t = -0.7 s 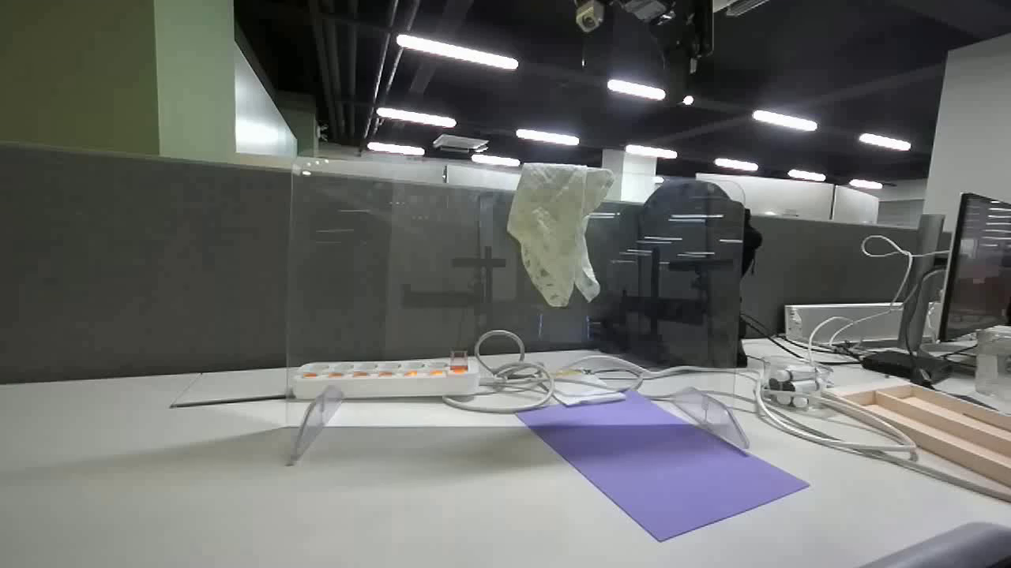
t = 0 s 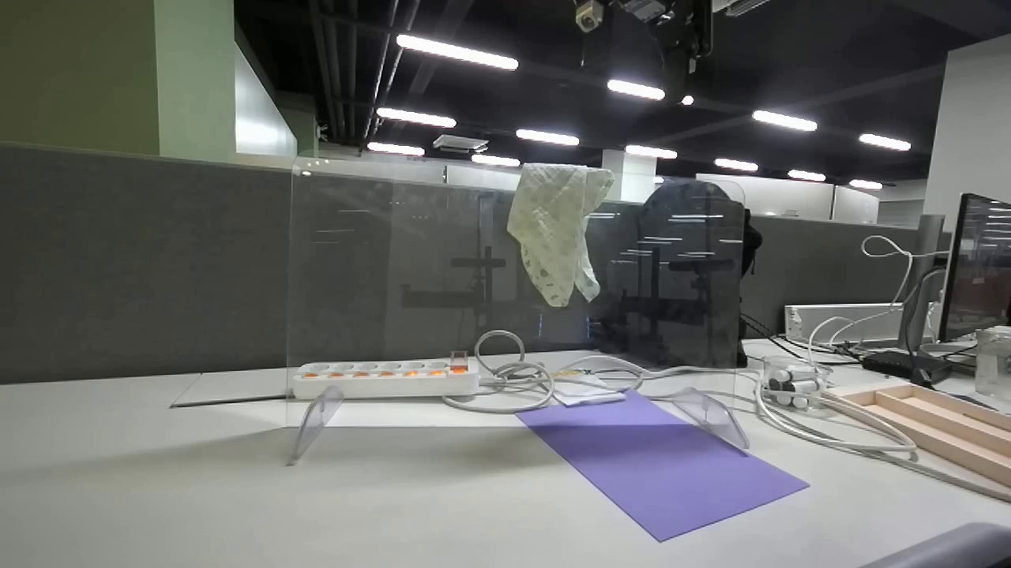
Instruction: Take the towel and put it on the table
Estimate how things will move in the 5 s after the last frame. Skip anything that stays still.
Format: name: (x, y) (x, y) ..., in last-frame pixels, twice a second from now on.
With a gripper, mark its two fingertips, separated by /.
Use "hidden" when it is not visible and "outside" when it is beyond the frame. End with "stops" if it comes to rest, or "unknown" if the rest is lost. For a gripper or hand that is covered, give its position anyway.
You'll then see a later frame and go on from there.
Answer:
pale green patterned towel: (556, 227) (556, 227) (556, 227) (556, 227) (556, 227) (556, 227) (556, 227) (556, 227) (553, 228) (543, 239) (563, 340)
black robot gripper: (611, 76)/(684, 99) (600, 92)/(674, 113) (589, 108)/(663, 128) (599, 136)/(668, 148) (591, 157)/(655, 167) (575, 175)/(637, 181) (567, 192)/(616, 196) (570, 202)/(593, 204) (570, 206)/(578, 206) (557, 222)/(565, 223) (566, 274)/(575, 275)

